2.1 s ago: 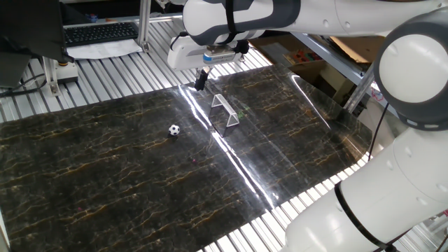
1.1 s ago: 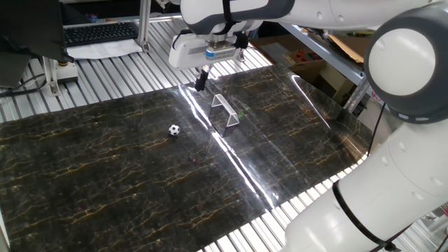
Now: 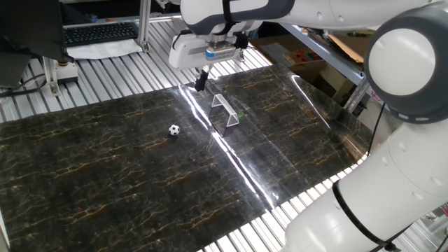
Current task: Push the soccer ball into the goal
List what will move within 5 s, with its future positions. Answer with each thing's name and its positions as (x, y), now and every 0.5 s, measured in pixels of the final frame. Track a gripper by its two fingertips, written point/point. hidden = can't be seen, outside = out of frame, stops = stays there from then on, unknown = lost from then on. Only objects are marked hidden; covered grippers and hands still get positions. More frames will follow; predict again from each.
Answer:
gripper: (199, 90)/(199, 90) (199, 90)/(199, 90) (199, 90)/(199, 90) (199, 91)/(199, 91) (200, 91)/(200, 91) (200, 90)/(200, 90) (200, 90)/(200, 90) (199, 91)/(199, 91) (193, 91)/(193, 91) (190, 99)/(190, 99) (190, 99)/(190, 99)

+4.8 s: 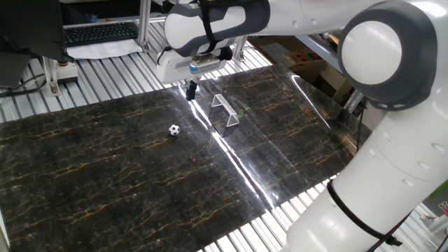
gripper: (190, 99)/(190, 99) (190, 97)/(190, 97) (188, 95)/(188, 95) (186, 96)/(186, 96) (179, 107)/(179, 107) (170, 118)/(170, 118) (166, 122)/(166, 122) (163, 125)/(163, 125) (159, 130)/(159, 130) (160, 131)/(160, 131) (162, 134)/(162, 134)

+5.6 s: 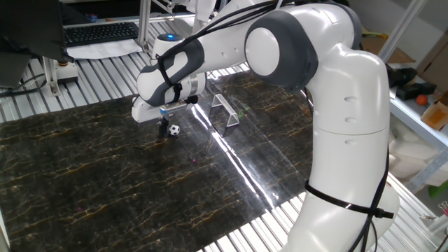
gripper: (163, 133)/(163, 133) (164, 133)/(164, 133) (165, 133)/(165, 133) (164, 133)/(164, 133) (162, 133)/(162, 133) (163, 134)/(163, 134) (165, 133)/(165, 133) (165, 133)/(165, 133) (169, 126)/(169, 126) (168, 126)/(168, 126) (165, 130)/(165, 130)

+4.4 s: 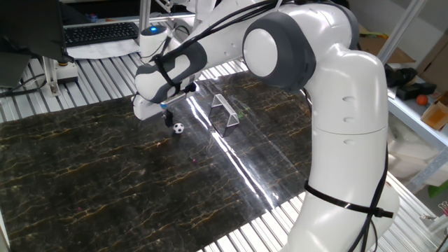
gripper: (170, 125)/(170, 125) (166, 128)/(166, 128) (166, 132)/(166, 132) (170, 132)/(170, 132) (173, 129)/(173, 129) (177, 119)/(177, 119) (176, 125)/(176, 125) (175, 129)/(175, 129) stops

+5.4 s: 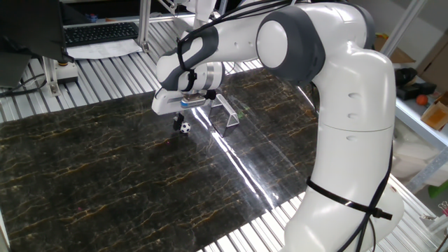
small black and white soccer ball: (185, 128) (186, 128) (185, 128) (185, 128) (186, 127) (193, 125) (201, 124) stops
gripper: (175, 130)/(175, 130) (177, 130)/(177, 130) (176, 132)/(176, 132) (176, 133)/(176, 133) (176, 133)/(176, 133) (183, 127)/(183, 127) (186, 123)/(186, 123) (185, 125)/(185, 125) (189, 126)/(189, 126) (193, 125)/(193, 125) (193, 125)/(193, 125)

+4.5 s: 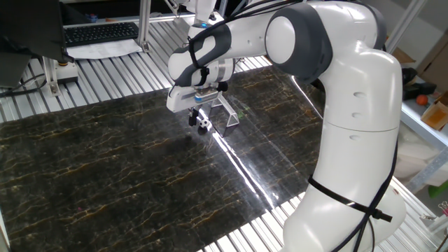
small black and white soccer ball: (204, 124) (204, 124) (204, 124) (204, 124) (206, 123) (212, 121) (223, 116) (224, 112) (220, 111) (213, 111) (208, 112)
gripper: (193, 125)/(193, 125) (193, 125)/(193, 125) (194, 125)/(194, 125) (193, 126)/(193, 126) (193, 126)/(193, 126) (203, 124)/(203, 124) (210, 120)/(210, 120) (206, 121)/(206, 121) (204, 121)/(204, 121) stops

